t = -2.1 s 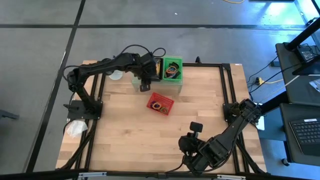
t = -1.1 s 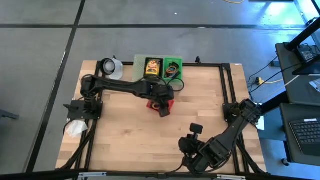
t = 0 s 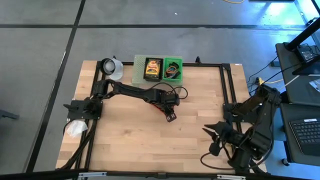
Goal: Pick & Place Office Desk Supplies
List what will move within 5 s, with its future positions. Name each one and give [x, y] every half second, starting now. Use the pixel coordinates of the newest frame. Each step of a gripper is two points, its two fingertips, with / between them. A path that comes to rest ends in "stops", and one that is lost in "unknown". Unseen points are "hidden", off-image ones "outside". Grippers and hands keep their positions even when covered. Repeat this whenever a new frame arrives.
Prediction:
red plastic basket with supplies: [162, 103] [162, 103] [163, 103] [163, 103] [159, 107] [150, 107] [138, 93] [128, 78] [130, 75] [133, 71] [135, 71]
robot's left gripper: [170, 110]/[172, 113] [168, 113]/[170, 115] [165, 114]/[166, 117] [163, 114]/[165, 117] [160, 118]/[160, 119] [150, 124]/[150, 124] [136, 108]/[136, 108] [127, 93]/[127, 93] [129, 83]/[129, 83] stops
robot's right gripper: [203, 128]/[204, 126] [203, 128]/[204, 125] [202, 129]/[204, 126] [201, 131]/[203, 129] [201, 132]/[203, 129] [201, 133]/[202, 130] [201, 133]/[202, 130] stops

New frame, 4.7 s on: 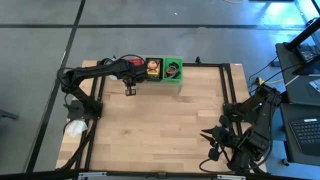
robot's left gripper: [132, 83]/[132, 83] [133, 84]/[133, 84] [134, 84]/[134, 84] [134, 84]/[134, 84] [136, 81]/[136, 84] [134, 80]/[134, 84] [129, 77]/[129, 81] [119, 95]/[117, 99] [121, 112]/[118, 116] [127, 115]/[124, 119] [128, 116]/[126, 120]
robot's right gripper: [201, 134]/[202, 131] [200, 135]/[201, 132] [200, 136]/[201, 133] [200, 136]/[201, 133] [200, 136]/[201, 133] [200, 135]/[201, 132] [209, 119]/[209, 117] [217, 100]/[218, 99] [212, 103]/[212, 103] [209, 107]/[209, 107] [210, 120]/[210, 120]

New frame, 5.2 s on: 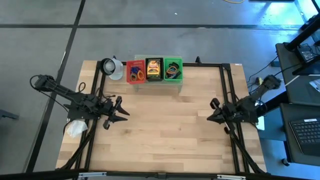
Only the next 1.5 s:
robot's left gripper: [130, 116]/[128, 120] [132, 110]/[131, 114] stops
robot's right gripper: [207, 120]/[207, 120] [202, 113]/[202, 113] stops

